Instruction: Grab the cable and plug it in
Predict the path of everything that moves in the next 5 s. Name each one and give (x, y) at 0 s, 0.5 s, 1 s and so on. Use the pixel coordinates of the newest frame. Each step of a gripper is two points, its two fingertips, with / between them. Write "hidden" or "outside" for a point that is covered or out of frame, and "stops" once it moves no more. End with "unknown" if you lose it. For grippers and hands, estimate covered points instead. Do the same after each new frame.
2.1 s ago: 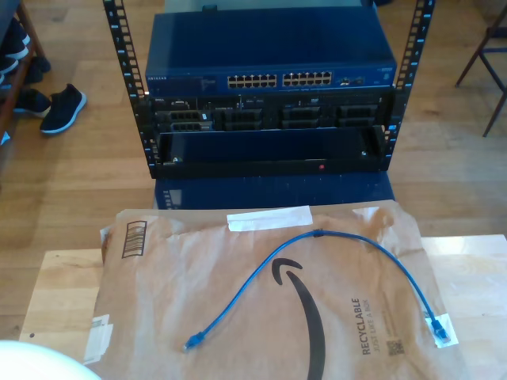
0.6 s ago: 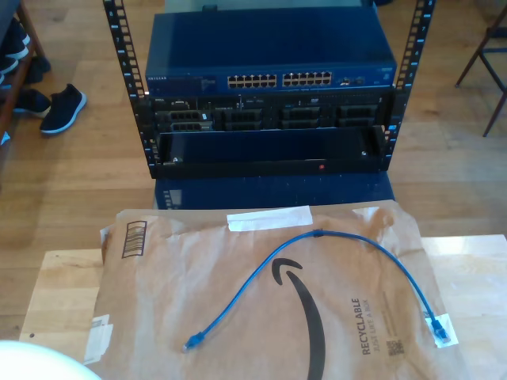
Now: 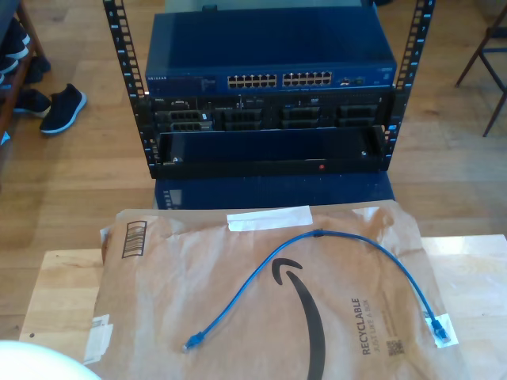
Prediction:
robot's left gripper: outside outside outside outside outside outside outside outside (56, 377)/(65, 327) (116, 371)/(122, 327) (118, 378)/(123, 335)
robot's right gripper: outside outside outside outside outside outside outside outside (283, 283)/(316, 328) (224, 276)/(251, 314) (225, 304)/(250, 338)

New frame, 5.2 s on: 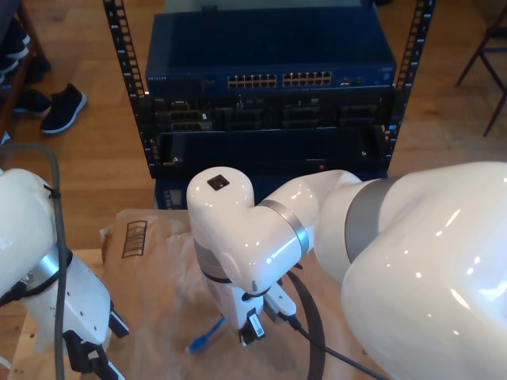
blue ethernet cable: (323, 242) (360, 263) (385, 278) (365, 269) (361, 266) (362, 264) (361, 267) (361, 268) (361, 269) (361, 270) (329, 269)
robot's left gripper: (119, 378)/(123, 335) (119, 360)/(122, 316) (196, 263)/(204, 221) (186, 230)/(204, 186) (185, 205)/(201, 172) (187, 199)/(198, 178) (189, 198)/(198, 179) (192, 197)/(198, 184) (193, 196)/(198, 184) (195, 191)/(197, 186) (197, 196)/(198, 192)
robot's right gripper: (227, 308)/(248, 337) (234, 309)/(236, 312) (294, 256)/(294, 260) (253, 237)/(253, 241) (253, 212)/(253, 216) (256, 214)/(256, 218) (255, 217)/(255, 221) (254, 218)/(254, 223) (254, 219)/(254, 223) (253, 220)/(253, 224) (254, 161)/(258, 209)

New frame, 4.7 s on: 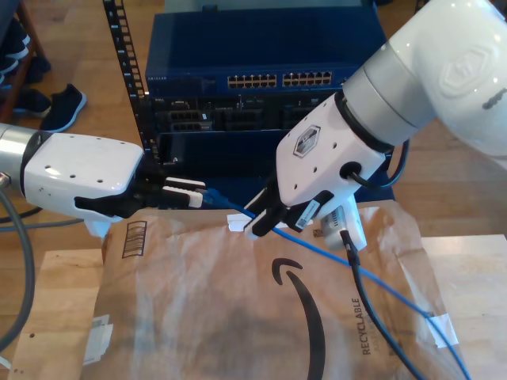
blue ethernet cable: (361, 271) (308, 267) (295, 259) (292, 254) (296, 250) (302, 250) stops
robot's left gripper: (197, 198)/(199, 193) (178, 191)/(181, 189) (163, 173)/(167, 172) (153, 158)/(157, 156) (148, 161)/(153, 159) (156, 164)/(162, 162) (162, 168)/(167, 166) (158, 169)/(164, 167) stops
robot's right gripper: (253, 218)/(253, 224) (272, 97)/(272, 158) (231, 95)/(235, 167) (218, 115)/(222, 191) (204, 119)/(208, 197) (180, 141)/(187, 211) (183, 134)/(186, 192) (186, 139)/(187, 177) (180, 143)/(182, 180) stops

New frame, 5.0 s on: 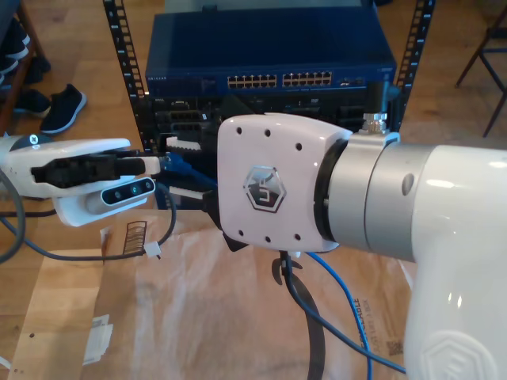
blue ethernet cable: (303, 249) (303, 253) (303, 253) (303, 253) (328, 239) (384, 222) (401, 230) (419, 237) (436, 245) (433, 244) (415, 245)
robot's left gripper: (158, 166)/(164, 165) (157, 168)/(163, 167) (155, 168)/(161, 168) (156, 170)/(163, 169) (119, 173)/(170, 170) (113, 168)/(148, 161) outside/(31, 284) outside outside outside outside
robot's right gripper: (179, 146)/(181, 181) (178, 147)/(180, 181) (177, 151)/(179, 182) (177, 152)/(179, 181) (176, 158)/(177, 170) (256, 99)/(255, 109) (334, 134)/(333, 141) (359, 157)/(360, 163) (357, 146)/(358, 152) (354, 143)/(355, 148) (333, 133)/(334, 138)

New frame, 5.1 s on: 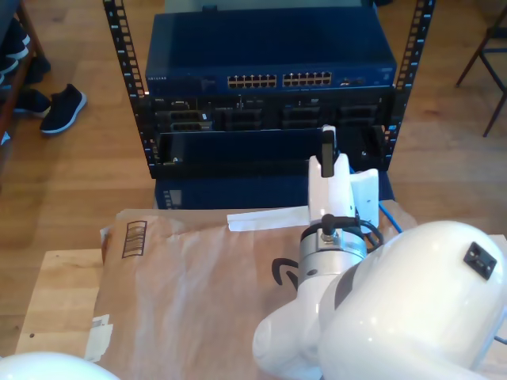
blue ethernet cable: (410, 245) (412, 248) (393, 236) (391, 236) (391, 233) (393, 237) (395, 242) (395, 246) (389, 246) (384, 248) (381, 246)
robot's right gripper: (329, 136)/(330, 142) (330, 148)/(332, 154) (295, 125)/(298, 131) (296, 128)/(300, 135) (292, 121)/(296, 127) (307, 119)/(310, 125) (321, 104)/(323, 110) (338, 122)/(339, 129) (345, 99)/(344, 105) (341, 92)/(341, 97) (330, 94)/(329, 99)

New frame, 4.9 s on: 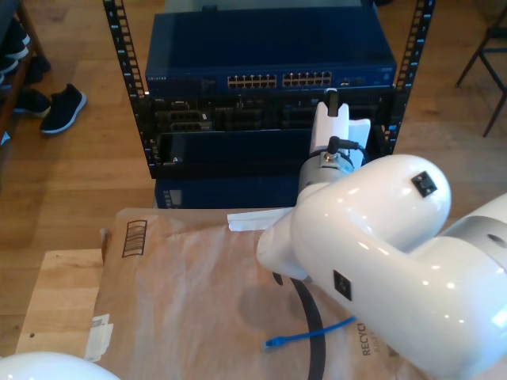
blue ethernet cable: (382, 247) (379, 241) (380, 235) (380, 234) stops
robot's right gripper: (333, 96)/(332, 102) (336, 90)/(336, 95) (335, 84)/(335, 89) (330, 84)/(330, 89) stops

